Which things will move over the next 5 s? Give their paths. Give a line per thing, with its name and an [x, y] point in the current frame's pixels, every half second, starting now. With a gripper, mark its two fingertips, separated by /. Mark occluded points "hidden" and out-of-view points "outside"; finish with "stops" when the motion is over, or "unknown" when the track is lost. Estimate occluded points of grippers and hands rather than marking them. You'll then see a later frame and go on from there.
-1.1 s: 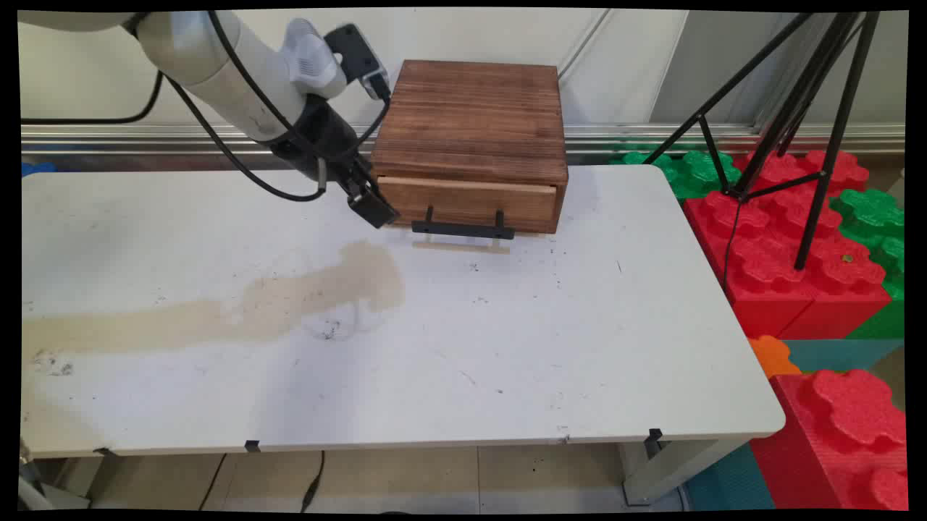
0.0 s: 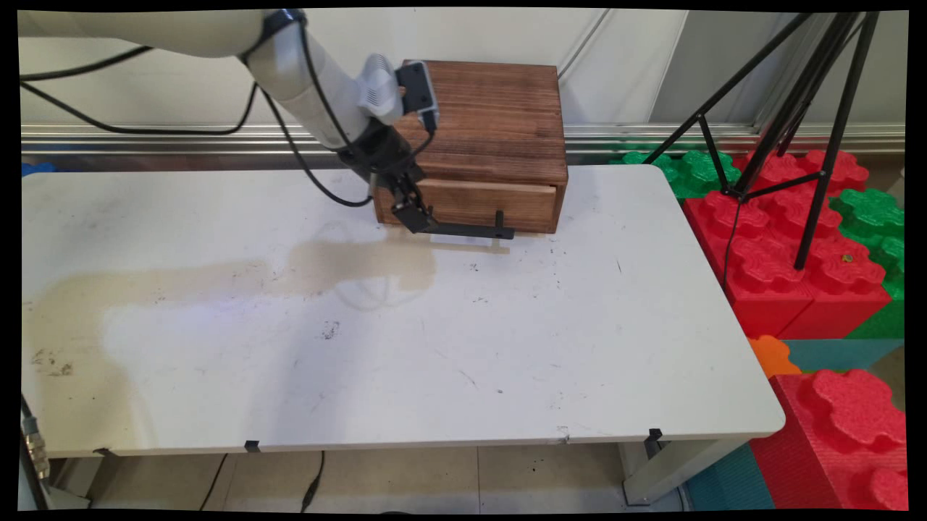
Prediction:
wooden drawer with black handle: [469, 155] [469, 155] [469, 155] [469, 155] [469, 157] [469, 165] [467, 176] [465, 190] [464, 205] [462, 220] [460, 236]
robot gripper: [422, 230]/[429, 213] [441, 239]/[443, 217] [461, 249]/[457, 220] [470, 260]/[463, 226] [473, 272]/[465, 234] [475, 287]/[467, 244] [477, 302]/[468, 258] [477, 320]/[468, 275] [475, 342]/[467, 295] [473, 365]/[465, 314] [472, 387]/[464, 335]

